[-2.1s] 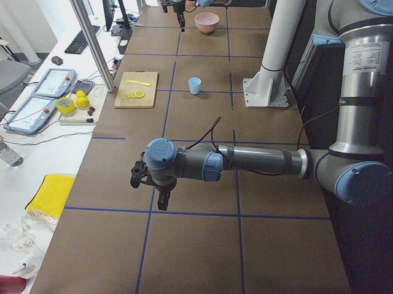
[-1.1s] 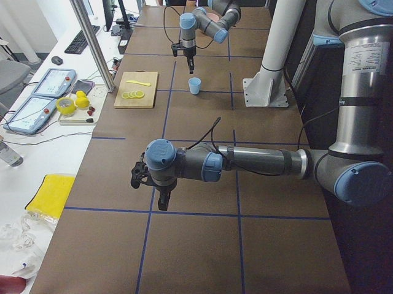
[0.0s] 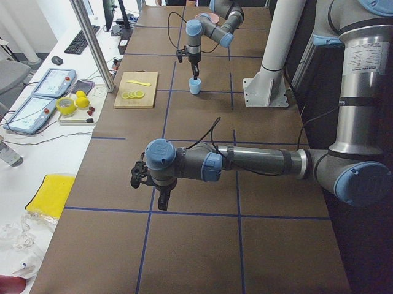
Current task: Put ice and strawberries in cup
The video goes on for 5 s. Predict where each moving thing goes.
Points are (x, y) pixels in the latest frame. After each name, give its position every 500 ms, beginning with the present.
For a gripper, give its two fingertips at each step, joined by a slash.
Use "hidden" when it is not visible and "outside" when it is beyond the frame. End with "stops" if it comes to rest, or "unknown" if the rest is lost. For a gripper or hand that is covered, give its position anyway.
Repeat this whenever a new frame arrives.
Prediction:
robot's left gripper: (166, 205)/(170, 183) (165, 205)/(170, 183) (166, 195)/(170, 174) (171, 181)/(172, 163) (182, 171)/(182, 154) (193, 168)/(191, 153) (196, 174)/(194, 159) (195, 176)/(193, 162) (194, 174)/(192, 161) (193, 174)/(192, 163) (193, 173)/(192, 165)
robot's right gripper: (195, 79)/(194, 76) (195, 80)/(193, 73) (188, 68)/(186, 60) (183, 46)/(181, 40) (177, 23)/(174, 17) (179, 13)/(175, 8) stops

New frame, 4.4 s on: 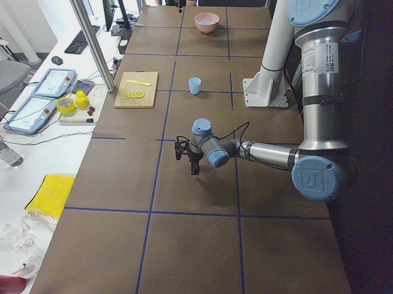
robot's left gripper: (193, 174)/(192, 162) (193, 174)/(192, 164) (194, 166)/(193, 161) (189, 139)/(188, 134) (186, 105)/(185, 101) (188, 90)/(187, 87) (190, 83)/(189, 80) (192, 78)/(191, 75) (193, 80)/(192, 77) stops
robot's right gripper: (180, 11)/(177, 6) (180, 11)/(177, 6) (180, 11)/(177, 6) (181, 9)/(179, 4) (185, 2)/outside (192, 1)/outside outside stops

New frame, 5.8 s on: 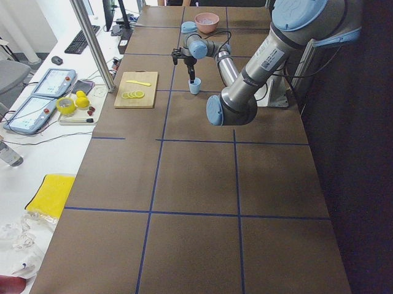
robot's left gripper: (192, 83)/(190, 74) (185, 90)/(185, 80) (172, 106)/(175, 96) (159, 133)/(165, 120) (150, 172)/(158, 155) (153, 208)/(160, 187) (160, 215)/(164, 193) (160, 215)/(163, 193) (157, 216)/(161, 194) stops

